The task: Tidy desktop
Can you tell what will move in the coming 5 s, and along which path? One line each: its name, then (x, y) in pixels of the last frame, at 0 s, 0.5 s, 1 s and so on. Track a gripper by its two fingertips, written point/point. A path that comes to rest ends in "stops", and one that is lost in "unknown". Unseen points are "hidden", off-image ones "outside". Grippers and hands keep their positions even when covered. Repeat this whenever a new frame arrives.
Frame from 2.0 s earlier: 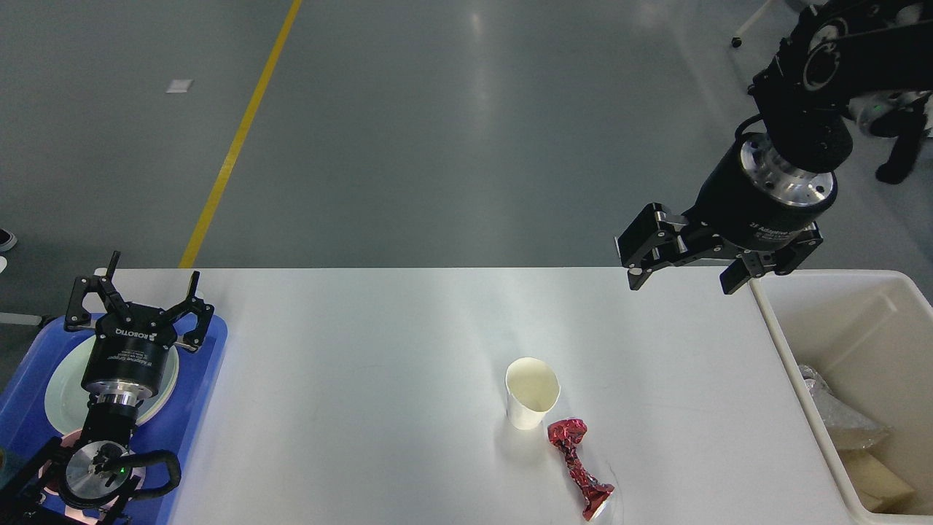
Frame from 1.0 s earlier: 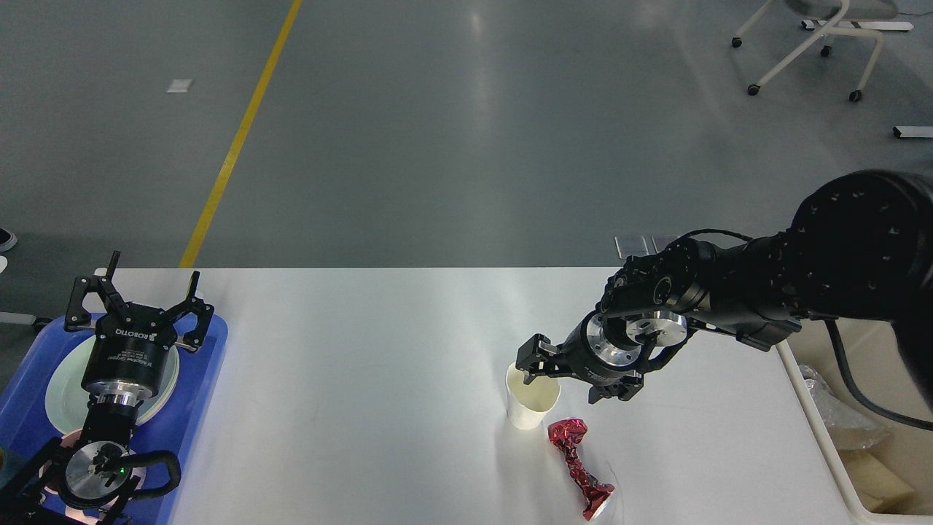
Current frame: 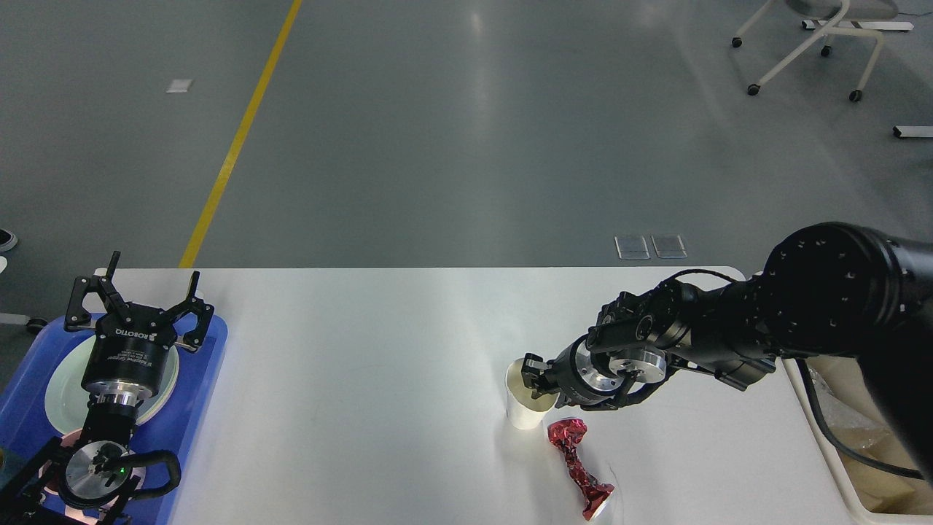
white paper cup: (529, 392) (530, 381) (555, 360) (640, 318) (753, 319) (866, 319) (887, 379) (865, 417) (851, 441) (870, 467) (872, 470)
robot's right gripper: (547, 391)/(549, 392) (550, 386)/(550, 386) (582, 358)/(582, 358) (659, 321)/(659, 321) (736, 295)/(736, 295) (909, 318)/(909, 318) (921, 392)/(921, 392) (887, 434)/(887, 434) (867, 409)/(923, 456) (850, 375)/(908, 415) (800, 302)/(868, 324)

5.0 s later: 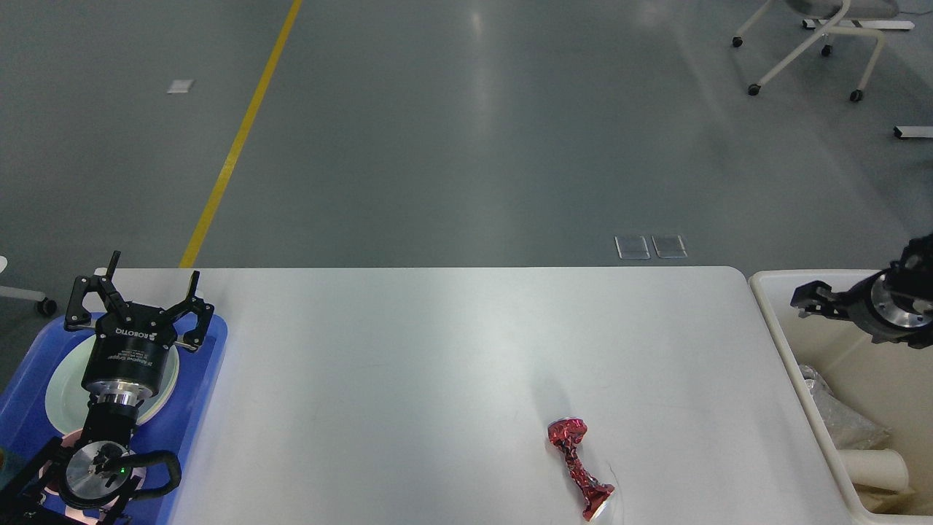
crushed red can: (580, 468) (580, 468) (580, 468) (580, 468) (580, 468) (580, 468) (580, 468) (583, 468) (582, 463) (620, 401) (688, 354)
robot's right gripper: (801, 303)/(869, 325) (703, 285)/(784, 286) (660, 297)/(745, 298) (581, 364)/(650, 353) (575, 426)/(632, 410) (563, 469)/(617, 454) (564, 473)/(605, 462) (580, 473)/(581, 473) (578, 466)/(578, 466) (610, 414)/(610, 414) (685, 358)/(685, 358)

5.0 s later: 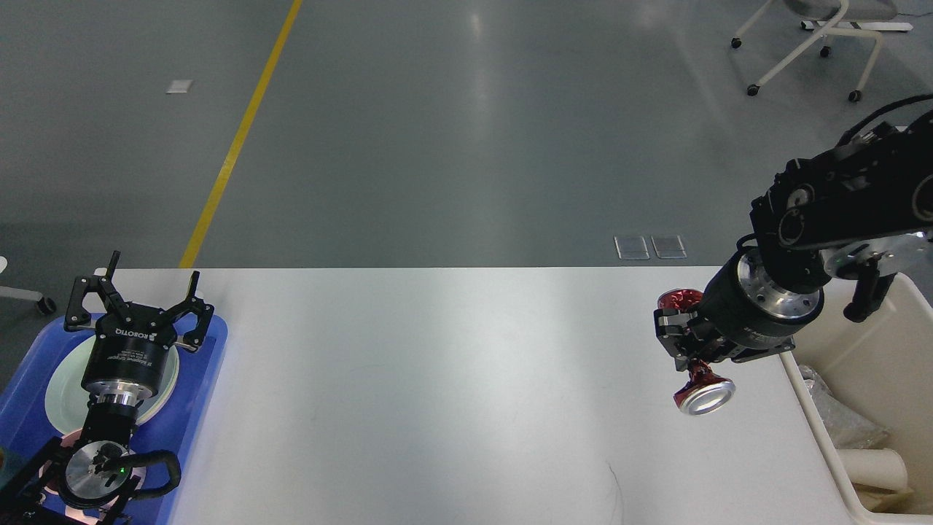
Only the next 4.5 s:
crushed red can: (692, 351) (789, 326) (886, 346) (899, 408) (908, 455) hidden hidden hidden hidden hidden
robot's right gripper: (685, 358)/(685, 358) (771, 321)/(771, 321) (891, 345)/(891, 345) (906, 416)/(906, 416) (877, 423)/(916, 453) (868, 402)/(925, 447) (860, 325)/(905, 372) (833, 182)/(791, 230) (760, 197)/(707, 234) (743, 243)/(693, 277)

